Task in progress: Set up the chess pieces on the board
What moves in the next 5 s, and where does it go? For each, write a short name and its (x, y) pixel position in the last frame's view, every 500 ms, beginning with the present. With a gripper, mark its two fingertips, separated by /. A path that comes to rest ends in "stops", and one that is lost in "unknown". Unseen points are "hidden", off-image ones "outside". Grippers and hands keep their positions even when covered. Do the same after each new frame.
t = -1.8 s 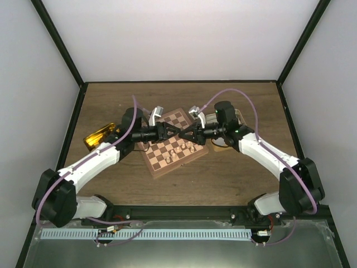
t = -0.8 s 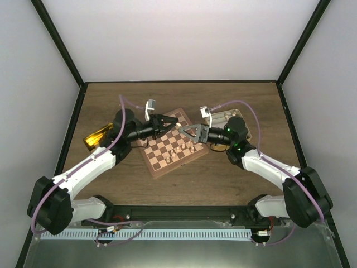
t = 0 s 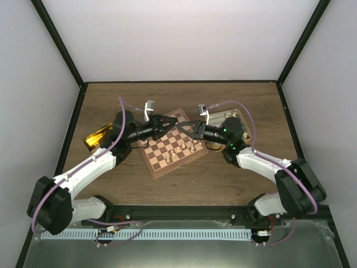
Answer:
light wooden pawn: (177, 123) (175, 122) (162, 121) hidden hidden hidden hidden hidden hidden (153, 159) (153, 159)
robot's left gripper: (177, 121)/(177, 120) (173, 126)/(176, 122) (120, 120)/(134, 113) (84, 121)/(100, 111) (71, 123)/(87, 112) (73, 123)/(88, 112) (74, 123)/(90, 113) (75, 123)/(91, 113) (75, 123)/(91, 113) (76, 123)/(92, 112) (96, 115)/(114, 109)
robot's right gripper: (177, 126)/(177, 126) (176, 126)/(177, 127) (159, 131)/(161, 131) (154, 155)/(156, 154) (155, 161)/(157, 160) (155, 161)/(157, 160) (154, 162)/(157, 160) (153, 161)/(155, 160) (151, 159)/(154, 157) (148, 154)/(154, 150) (208, 119)/(217, 121)

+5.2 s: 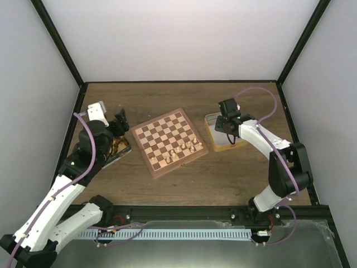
light wooden pawn: hidden hidden hidden hidden (198, 119) hidden hidden hidden (170, 125) stops
robot's left gripper: (105, 114)/(123, 110) (113, 114)/(130, 110) (115, 115)/(133, 111) (120, 116)/(137, 112) (150, 123)/(163, 121) (167, 128)/(175, 124) (171, 129)/(175, 126) (171, 128)/(172, 126) (168, 121)/(169, 120) stops
robot's right gripper: (219, 124)/(228, 127) (223, 124)/(230, 126) (225, 116)/(229, 117) (226, 122)/(228, 123) (205, 118)/(207, 118) (175, 132)/(176, 131) (172, 132)/(172, 130) (170, 133)/(172, 129) (172, 137)/(174, 135) (170, 129)/(171, 129) (169, 126)/(169, 126)

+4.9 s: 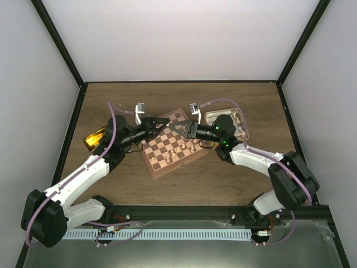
light wooden pawn: (168, 125) (164, 123) hidden hidden hidden hidden hidden (161, 157) stops
robot's left gripper: (168, 122)/(169, 120) (158, 126)/(163, 121) (108, 114)/(119, 107) (92, 117)/(104, 109) (93, 118)/(106, 110) (95, 118)/(108, 110) (96, 118)/(109, 111) (96, 118)/(109, 111) (103, 116)/(119, 110) (110, 115)/(125, 110) (112, 115)/(127, 110)
robot's right gripper: (169, 126)/(169, 126) (166, 126)/(167, 126) (156, 152)/(158, 151) (160, 156)/(162, 155) (160, 158)/(161, 156) (159, 157)/(161, 155) (159, 158)/(162, 155) (154, 151)/(161, 146) (211, 117)/(220, 119) (231, 123)/(236, 124) (236, 119)/(240, 119)

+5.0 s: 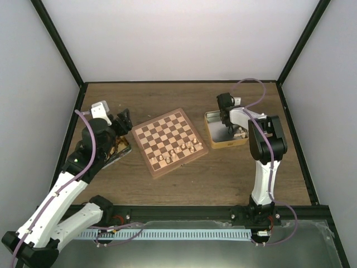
light wooden chess piece: hidden hidden hidden hidden (206, 106) (181, 123) (164, 119) (164, 121) (164, 123) (163, 126) (159, 128)
robot's left gripper: (112, 115)/(128, 110) (112, 115)/(128, 110) (112, 115)/(128, 110) (113, 115)/(128, 110) (132, 114)/(148, 112) (162, 117)/(172, 116) (167, 121)/(172, 117) (162, 121)/(166, 119) (162, 120)/(164, 118) (163, 122)/(165, 122) (156, 124)/(158, 124)
robot's right gripper: (236, 118)/(240, 119) (233, 120)/(237, 120) (228, 122)/(233, 123) (228, 125)/(231, 125) (207, 111)/(210, 111) (181, 128)/(181, 126) (165, 125)/(167, 123) (164, 125)/(166, 123) (164, 126)/(166, 124) (164, 129)/(166, 127) (166, 132)/(176, 122)

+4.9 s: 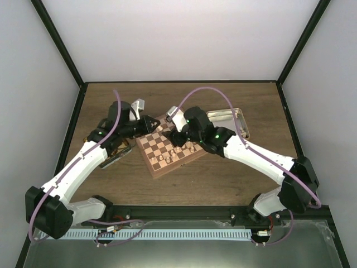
light wooden chess piece: (159, 128) hidden hidden hidden hidden hidden hidden (162, 162) stops
robot's left gripper: (158, 123)/(159, 122) (163, 144)/(165, 144) (161, 158)/(163, 159) (163, 159)/(165, 159) (163, 161)/(165, 161) (161, 159)/(164, 160) (160, 158)/(165, 160) (150, 138)/(159, 138) (144, 132)/(154, 132) stops
robot's right gripper: (163, 133)/(173, 122) (191, 118)/(204, 115) (194, 116)/(207, 114) (194, 116)/(207, 115) (194, 117)/(208, 115) (194, 117)/(208, 115) (194, 117)/(208, 115) (207, 116)/(219, 117) (226, 126)/(234, 128) (230, 116)/(236, 117) (234, 115)/(238, 115)

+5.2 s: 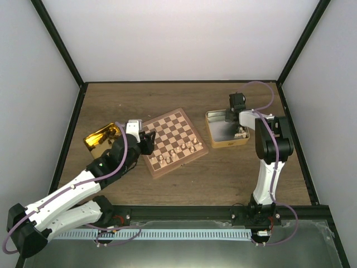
light wooden pawn: hidden hidden hidden hidden (193, 123) (176, 132) (174, 132) hidden (171, 126) (170, 125) (168, 123)
robot's left gripper: (145, 132)/(155, 133) (145, 133)/(155, 133) (145, 133)/(155, 133) (153, 134)/(164, 134) (163, 129)/(172, 126) (171, 130)/(177, 127) (173, 130)/(176, 128) (173, 129)/(175, 129) (170, 123)/(171, 122) (168, 118)/(168, 117) (168, 120)/(168, 119)
robot's right gripper: (234, 115)/(238, 116) (232, 116)/(235, 116) (232, 116)/(234, 116) (226, 117)/(228, 117) (189, 128)/(190, 127) (177, 132)/(177, 130) (175, 134)/(175, 132) (173, 134)/(175, 131) (174, 134)/(175, 132) (169, 126)/(169, 127) (168, 124)/(168, 125)

